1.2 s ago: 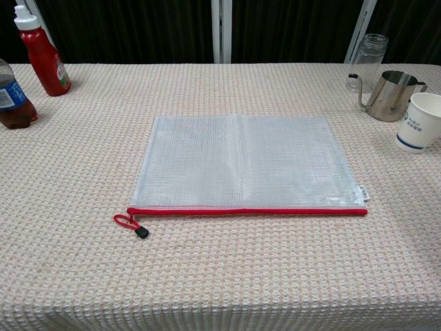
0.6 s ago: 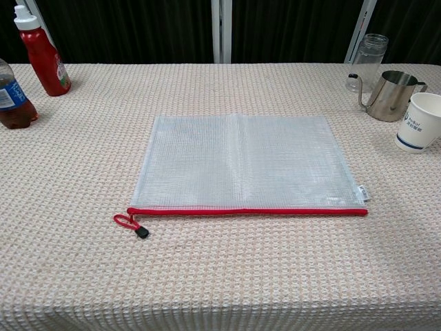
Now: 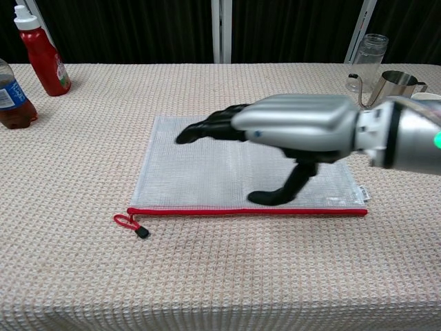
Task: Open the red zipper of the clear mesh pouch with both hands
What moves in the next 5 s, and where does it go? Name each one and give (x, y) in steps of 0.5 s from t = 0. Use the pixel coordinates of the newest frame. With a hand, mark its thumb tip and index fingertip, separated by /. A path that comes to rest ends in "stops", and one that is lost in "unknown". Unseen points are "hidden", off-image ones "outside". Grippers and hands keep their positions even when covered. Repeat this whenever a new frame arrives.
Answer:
clear mesh pouch with red zipper: (245, 165) (248, 164) (258, 159) (258, 159) (258, 159) (258, 159) (256, 159) (253, 160) (249, 162) stops
left robot hand: outside outside outside outside outside outside outside outside (61, 172)/(92, 116) (118, 173)/(138, 132) (144, 171)/(153, 142)
right robot hand: (249, 197)/(178, 141) (166, 211)/(104, 171) (155, 190)/(110, 156) (145, 198)/(119, 185) (139, 202)/(123, 196) (134, 201)/(127, 199) (119, 189)/(115, 188) (98, 164)/(93, 164) (89, 129)/(84, 127) (95, 113)/(90, 110) (100, 110)/(95, 107)

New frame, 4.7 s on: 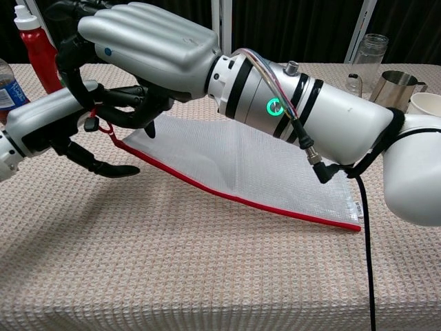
clear mesh pouch with red zipper: (249, 163) (249, 163) (249, 163) (245, 160) (232, 149) (215, 140) (203, 135) (197, 132) (185, 125) (171, 118) (173, 119)
left robot hand: (138, 170)/(152, 136) (148, 171)/(154, 147) (147, 168)/(148, 150) (146, 161)/(139, 152) (137, 149)/(127, 139) (127, 138)/(120, 126) (118, 124)/(109, 114) (106, 112)/(97, 103) (90, 99)/(81, 89) (75, 97)/(66, 87) (69, 107)/(64, 91)
right robot hand: (97, 110)/(92, 107) (103, 110)/(96, 107) (102, 108)/(96, 105) (110, 111)/(104, 108) (136, 117)/(130, 114) (153, 122)/(147, 119) (167, 130)/(162, 127) (195, 130)/(189, 128) (227, 137)/(220, 133) (299, 148)/(293, 144) (337, 145)/(327, 126)

